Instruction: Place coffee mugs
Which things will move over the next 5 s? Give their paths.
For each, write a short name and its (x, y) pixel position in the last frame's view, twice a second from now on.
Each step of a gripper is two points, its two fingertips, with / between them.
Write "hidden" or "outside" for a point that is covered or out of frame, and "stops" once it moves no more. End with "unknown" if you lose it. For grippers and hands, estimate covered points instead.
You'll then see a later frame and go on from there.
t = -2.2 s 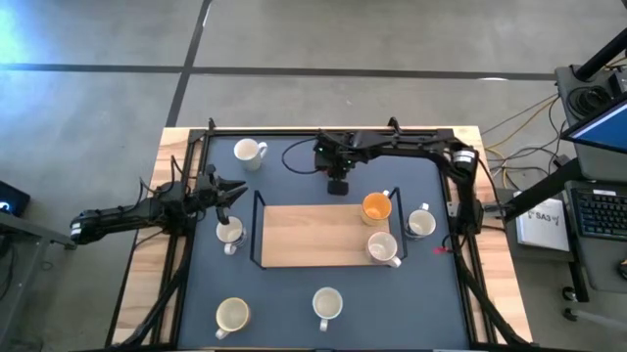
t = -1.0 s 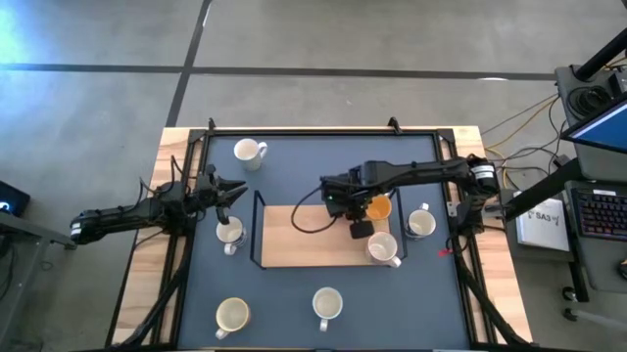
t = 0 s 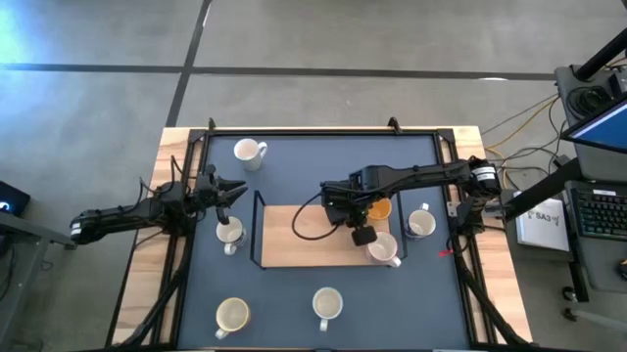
robot's right gripper: (346, 223)/(346, 223) (345, 223)/(345, 223) (345, 223)/(345, 223) (344, 224)/(344, 224) (344, 225)/(344, 223) (345, 225)/(344, 222) (348, 224)/(347, 222) (350, 224)/(350, 221) (353, 221)/(352, 218) (367, 217)/(367, 214) (391, 224)/(391, 221)

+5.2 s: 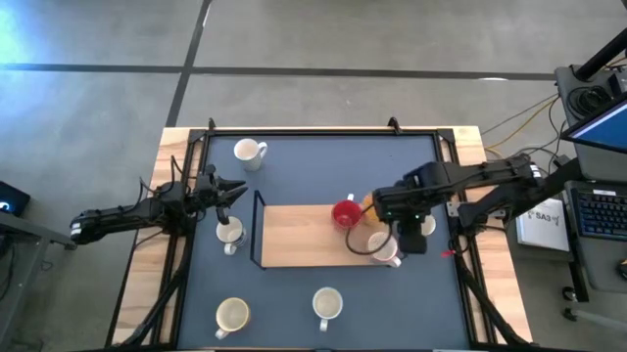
white mug with blue pattern: (420, 223) hidden hidden hidden hidden hidden hidden hidden hidden (414, 297) (399, 296)
robot's right gripper: (401, 232)/(400, 226) (411, 243)/(411, 235) (422, 243)/(422, 237) (420, 238)/(419, 229) (415, 239)/(414, 231) (415, 236)/(415, 236) (417, 244)/(417, 244) (423, 255)/(423, 255) (424, 270)/(424, 270) (425, 293)/(425, 293) (405, 308)/(405, 308)

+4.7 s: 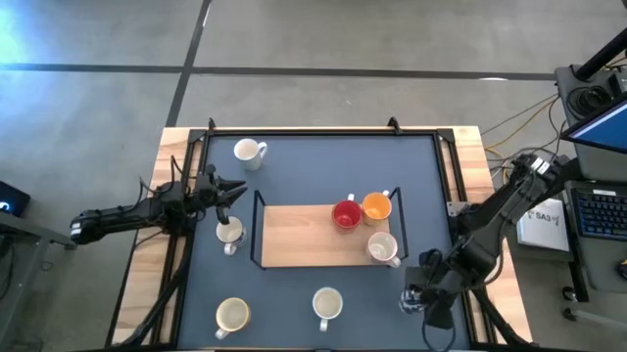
white mug with blue pattern: (414, 297) (389, 295) (365, 287) stops
wide white mug: (327, 305) (327, 305) (327, 305) (327, 305) (327, 305) (328, 305) (328, 306) (329, 306) (326, 294) (326, 264) (337, 248)
robot's right gripper: (420, 303)/(420, 303) (397, 310)/(397, 310) (378, 304)/(378, 304) (371, 297)/(370, 296) (372, 300)/(368, 293) (339, 294)/(339, 288) (332, 295)/(333, 286) (328, 291)/(328, 288) (321, 285)/(321, 285) (321, 241)/(321, 241) (339, 233)/(339, 233)

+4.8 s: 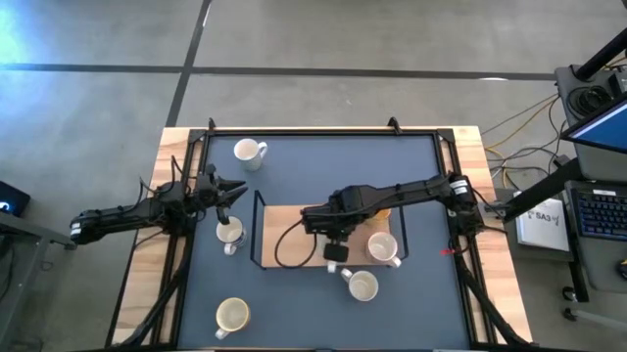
wide white mug: (334, 247) (341, 249) (346, 249) (348, 248) stops
robot's right gripper: (334, 232)/(334, 232) (342, 235)/(342, 235) (344, 235)/(345, 235) (350, 234)/(350, 234) (352, 235)/(353, 232) (353, 232)/(353, 227) (362, 261)/(363, 257) (368, 278)/(369, 269) (367, 279)/(366, 271) (362, 280)/(362, 275) (361, 288)/(361, 287)

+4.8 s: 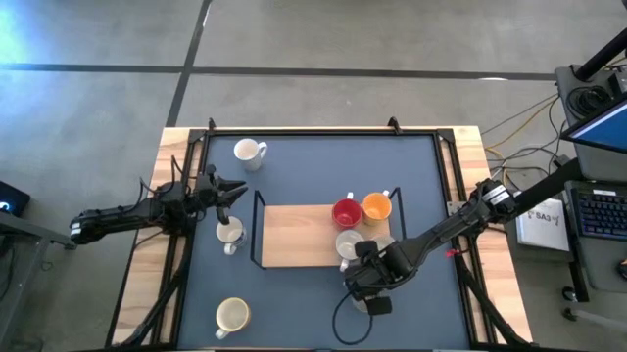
white mug with blue pattern: (364, 293) (350, 287) (335, 280) (320, 274) (305, 220) (310, 204) (314, 209) stops
robot's right gripper: (361, 284)/(361, 284) (359, 292)/(359, 292) (342, 284)/(342, 284) (320, 257)/(320, 257) (310, 206)/(310, 206) (313, 196)/(313, 196) (318, 198)/(318, 198) (319, 199)/(319, 199) (320, 200)/(320, 200) (316, 200)/(316, 197) (316, 197)/(317, 193)

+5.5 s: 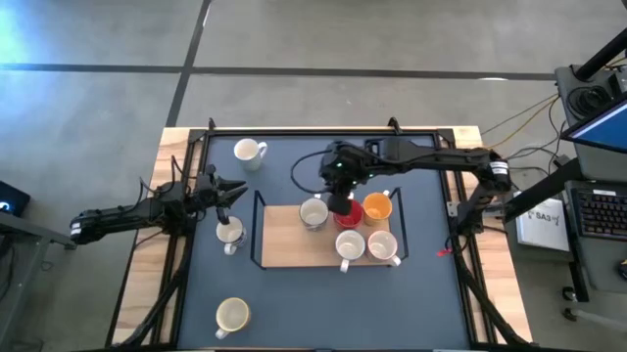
tall white mug: (250, 154) (250, 154) (250, 154) (250, 154) (250, 154) (250, 154) (250, 153) (249, 153) (252, 141) (264, 152) (278, 174)
robot's left gripper: (246, 183)/(247, 187) (246, 183)/(247, 187) (245, 181)/(247, 185) (234, 159)/(237, 163) (242, 159)/(245, 163) (245, 157)/(246, 160) (248, 161)/(249, 164) (247, 160)/(247, 161) (252, 150)/(252, 150) (272, 157)/(272, 157) (280, 185)/(280, 185)
robot's right gripper: (324, 190)/(325, 186) (342, 184)/(343, 181) (353, 181)/(353, 177) (348, 176)/(349, 173) (354, 180)/(355, 177) (359, 195)/(360, 192) (362, 201)/(363, 199) (363, 193)/(363, 190) (372, 193)/(372, 190) stops

